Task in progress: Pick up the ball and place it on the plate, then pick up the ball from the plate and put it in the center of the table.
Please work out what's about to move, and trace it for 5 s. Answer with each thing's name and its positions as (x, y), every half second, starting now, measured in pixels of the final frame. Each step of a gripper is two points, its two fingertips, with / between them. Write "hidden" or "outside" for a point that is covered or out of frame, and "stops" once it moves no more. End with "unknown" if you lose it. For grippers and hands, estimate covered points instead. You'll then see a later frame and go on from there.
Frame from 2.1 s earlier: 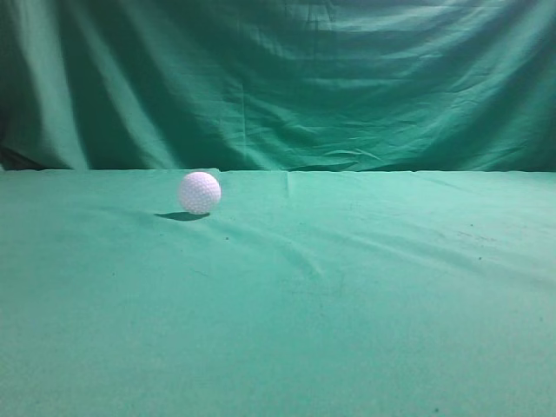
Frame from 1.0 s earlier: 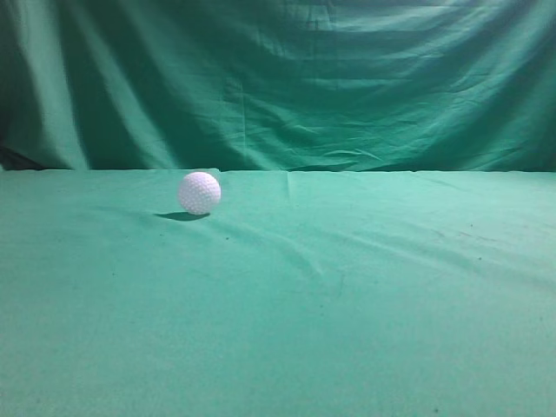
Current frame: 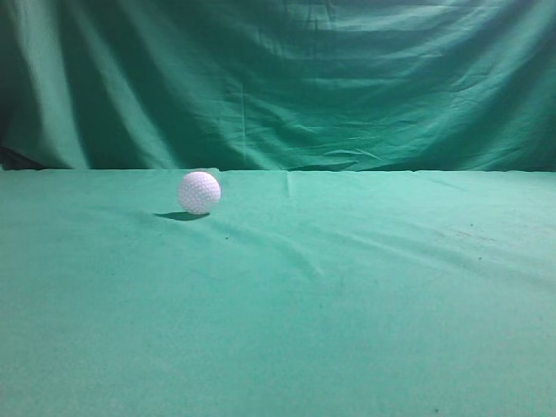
white dimpled ball: (199, 193) (199, 193) (199, 193) (199, 193) (199, 193) (198, 193) (198, 192) (177, 159) (123, 76) hidden hidden
left gripper: outside outside outside outside (182, 136)/(204, 136) (181, 163)/(209, 166) (181, 191)/(214, 195) (160, 173)/(197, 179) (105, 91)/(147, 97) outside outside

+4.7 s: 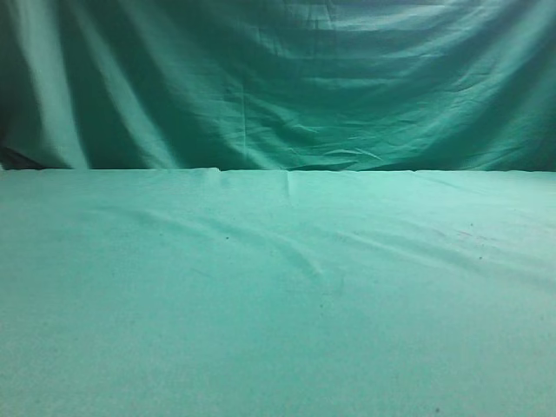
white dimpled ball: hidden hidden hidden hidden hidden hidden (34, 216) (204, 230) (369, 240) (503, 247) (508, 244)

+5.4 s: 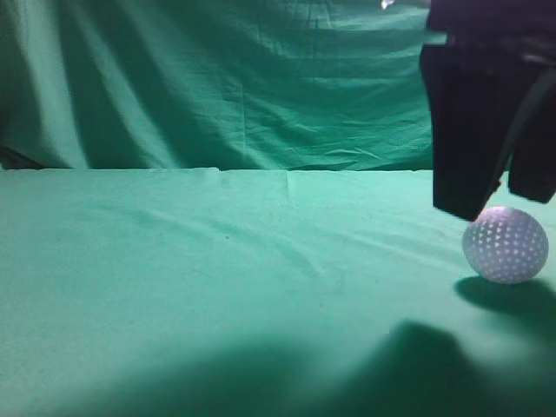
white dimpled ball: (506, 245) (509, 241) (430, 151) (271, 92) (187, 161) (174, 192) stops
right gripper: (456, 214)/(530, 198) (452, 255)/(522, 237) (382, 167)/(443, 152) (236, 101)/(286, 91) (156, 171)/(199, 162) (140, 193)/(191, 184) (132, 176)/(196, 170) outside outside outside outside

